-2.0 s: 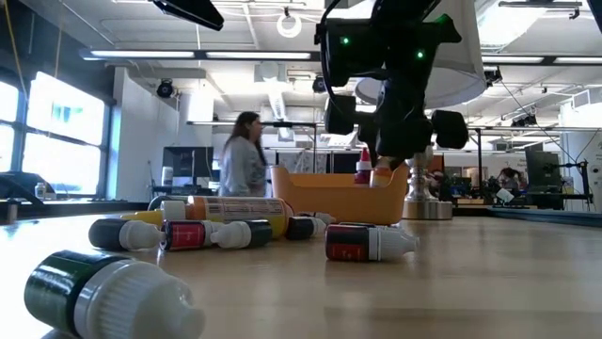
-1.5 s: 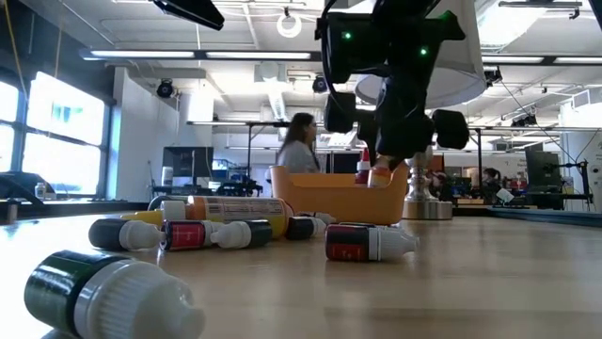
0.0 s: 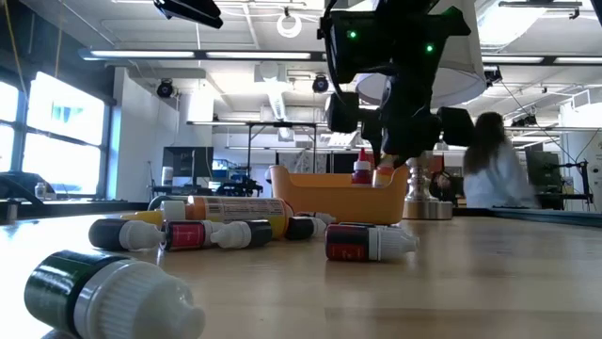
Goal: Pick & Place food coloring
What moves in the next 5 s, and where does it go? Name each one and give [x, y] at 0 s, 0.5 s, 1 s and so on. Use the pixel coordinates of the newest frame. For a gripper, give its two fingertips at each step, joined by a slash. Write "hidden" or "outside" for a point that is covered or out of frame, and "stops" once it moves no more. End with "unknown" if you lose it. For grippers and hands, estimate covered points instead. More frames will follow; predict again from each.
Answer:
robot's left gripper: [223, 25]/[221, 16] [223, 25]/[221, 16] [223, 25]/[221, 16] [223, 25]/[221, 16] [223, 25]/[221, 16] [223, 25]/[221, 16] [223, 25]/[221, 16] [222, 25]/[219, 14] outside outside [250, 128]/[257, 119]
robot's right gripper: [393, 166]/[378, 164] [395, 168]/[377, 166] [392, 162]/[374, 160] [390, 148]/[372, 144] [399, 92]/[385, 80] [405, 50]/[393, 51] [307, 51]/[298, 56] [325, 105]/[317, 108] [304, 91]/[301, 93] [318, 125]/[314, 125] [320, 129]/[315, 128]

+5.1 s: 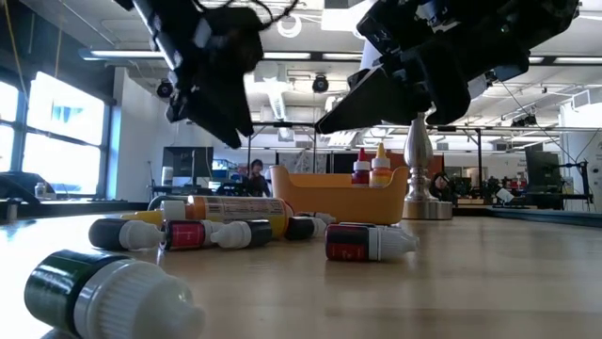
green bottle with green nozzle: [182, 207] [182, 207] [179, 207] [177, 207] [175, 206] [213, 166] [277, 99] [322, 90] [338, 157] [342, 179] [343, 185]
robot's left gripper: [240, 147]/[251, 137] [221, 193]/[234, 184] [221, 213]/[236, 207] [210, 227]/[225, 220] [218, 224]/[226, 220] [267, 152]/[271, 145] [313, 22]/[317, 16] [331, 78]/[338, 74] [343, 146]/[350, 145] [342, 155]/[352, 154] [339, 159]/[352, 158]
robot's right gripper: [320, 129]/[315, 127] [321, 131]/[316, 130] [321, 132]/[316, 129] [325, 138]/[319, 136] [325, 138]/[320, 136] [325, 137]/[320, 135] [323, 133]/[323, 130] [405, 89]/[397, 93] [416, 99]/[407, 100] stops

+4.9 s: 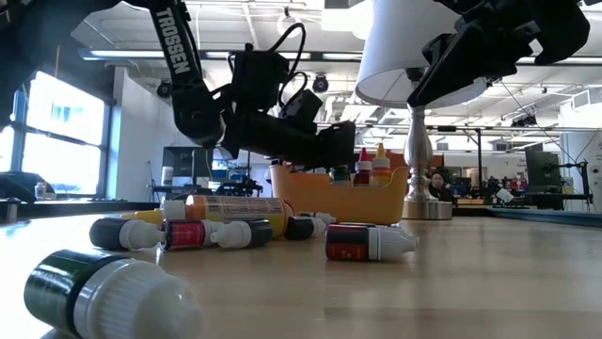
orange bottle with yellow nozzle: [214, 218] [214, 218] [214, 218] [214, 218] [214, 218] [224, 218] [230, 218] stops
robot's left gripper: [339, 160]/[352, 159] [337, 136]/[350, 135] [308, 76]/[315, 76] [202, 104]/[200, 87] [156, 202]/[149, 200] [161, 216]/[154, 217] [183, 198]/[177, 200] [196, 193]/[190, 193] [196, 225]/[191, 232] [200, 222]/[196, 229] [203, 220]/[200, 226]
robot's right gripper: [418, 100]/[409, 102] [418, 100]/[409, 102] [410, 89]/[403, 94] [385, 120]/[376, 121] [348, 117]/[343, 117] [342, 124]/[337, 124] [348, 153]/[337, 155] [326, 173]/[316, 173] stops

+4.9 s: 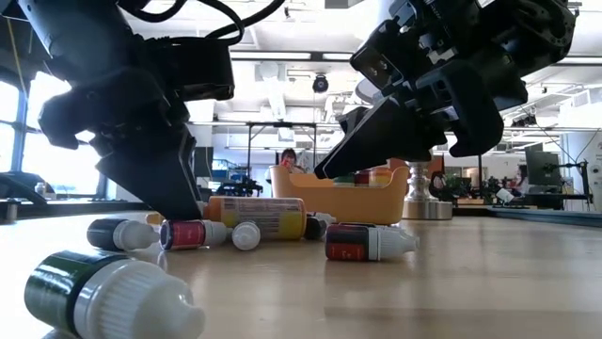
orange bottle with yellow nozzle: [235, 218] [235, 218] [235, 218] [235, 218] [235, 218] [235, 218] [235, 218] [237, 219] [239, 219] [243, 219] [255, 219]
small dark purple bottle with white cap: [313, 228] [313, 228] [313, 228] [313, 228] [313, 228] [313, 228] [313, 228] [320, 228] [327, 228] [331, 228] [334, 228]
robot's left gripper: [202, 220]/[199, 227] [180, 160]/[172, 160] [132, 107]/[123, 98] [185, 177]/[177, 172] [196, 181]/[191, 179] [201, 174]/[199, 170] [200, 176]/[196, 172] [199, 183]/[198, 182] [200, 209]/[201, 210] [200, 213]/[198, 215] [216, 224]/[215, 227]
robot's right gripper: [325, 172]/[316, 172] [326, 173]/[316, 173] [325, 175]/[316, 174] [320, 172]/[312, 171] [320, 173]/[312, 172] [320, 172]/[312, 171] [320, 170]/[313, 172] [311, 158]/[305, 158] [304, 146]/[298, 145] [308, 141]/[300, 144] [313, 150]/[305, 153]

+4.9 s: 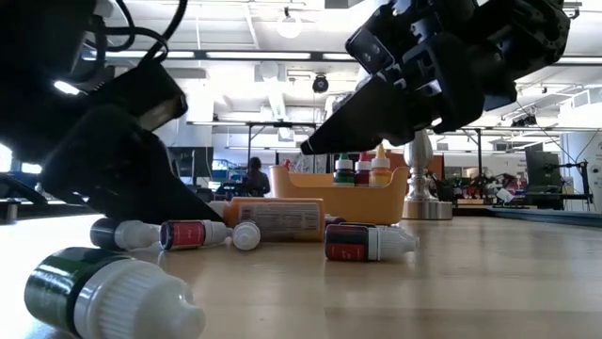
orange bottle with yellow nozzle: [254, 219] [259, 219] [263, 163] [267, 107] [291, 135] [296, 172] [305, 184] [315, 185] stops
robot's left gripper: [215, 228]/[214, 230] [220, 220]/[218, 222] [244, 111]/[242, 108] [253, 77]/[251, 77] [285, 115]/[286, 115] [288, 159]/[290, 159] [300, 165]/[301, 166] [304, 160]/[307, 161] [310, 144]/[314, 146] [269, 85]/[267, 85] [222, 145]/[216, 150]
robot's right gripper: [309, 143]/[302, 147] [315, 156]/[308, 160] [318, 159]/[310, 163] [354, 209]/[344, 211] [402, 247]/[387, 249] [394, 243]/[380, 244] [393, 242]/[379, 243] [390, 240]/[379, 243] [394, 242]/[382, 244] [347, 212]/[342, 212] [307, 158]/[314, 164]

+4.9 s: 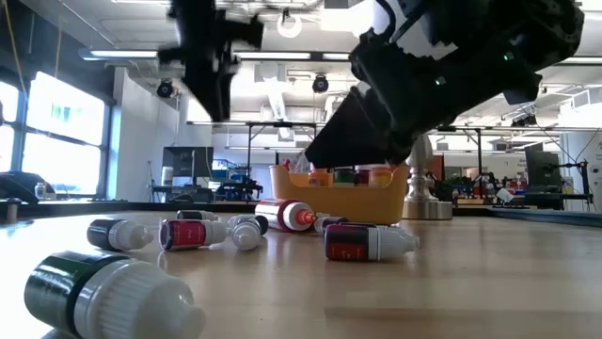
red bottle with red nozzle: [285, 216] [285, 216] [280, 212] [268, 213] [262, 209] [254, 209] [245, 208] [239, 209] [236, 211] stops
small dark purple bottle with white cap: [334, 228] [334, 228] [336, 228] [350, 228] [357, 228] stops
robot's left gripper: [226, 121]/[220, 124] [232, 178]/[230, 182] [240, 175]/[239, 179] [242, 176]/[241, 179] [231, 189]/[229, 190] [253, 167]/[251, 167] [230, 188]/[230, 188] [219, 205]/[219, 205] [223, 202]/[223, 202] [222, 202]/[222, 202] [229, 199]/[229, 199]
robot's right gripper: [307, 157]/[313, 163] [285, 181]/[296, 182] [287, 205]/[301, 206] [290, 217]/[302, 214] [291, 220]/[300, 215] [292, 220]/[300, 215] [281, 211]/[288, 204] [270, 204]/[276, 197] [265, 202]/[270, 195] [258, 206]/[262, 201] [267, 194]/[270, 192]

